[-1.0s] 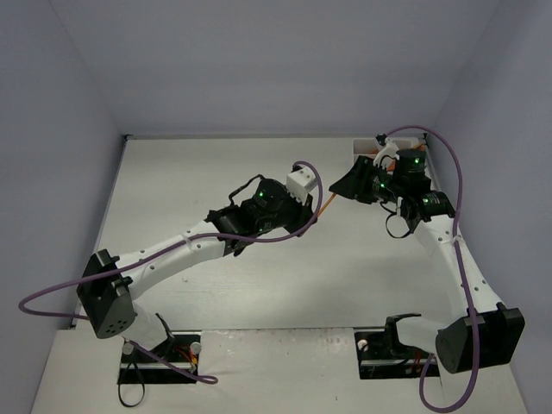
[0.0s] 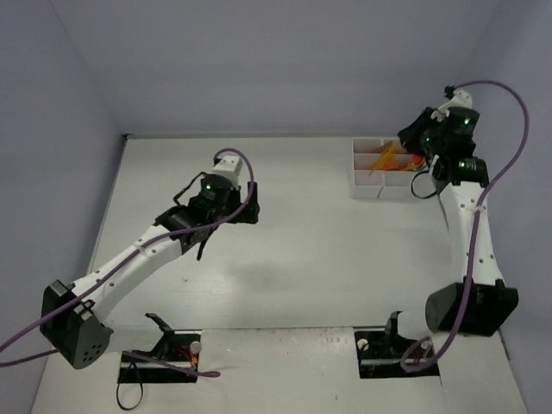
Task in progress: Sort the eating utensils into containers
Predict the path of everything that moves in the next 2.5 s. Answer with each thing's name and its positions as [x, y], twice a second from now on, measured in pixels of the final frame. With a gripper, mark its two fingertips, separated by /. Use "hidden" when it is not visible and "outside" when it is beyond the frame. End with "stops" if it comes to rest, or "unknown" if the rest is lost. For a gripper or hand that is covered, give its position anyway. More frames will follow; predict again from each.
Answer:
orange plastic utensil: [384, 159] [425, 135] [411, 139] [410, 147] stops
robot's left gripper: [230, 206]/[257, 210] [178, 223]/[209, 221] [177, 227]/[207, 226] [175, 226]/[206, 225] [152, 196]/[187, 194] [116, 195]/[155, 188]
robot's right gripper: [399, 134]/[399, 134] [448, 111]/[448, 111] [421, 123]/[421, 123] [404, 125]/[420, 133] [447, 117]/[482, 134] [437, 184]/[476, 200]

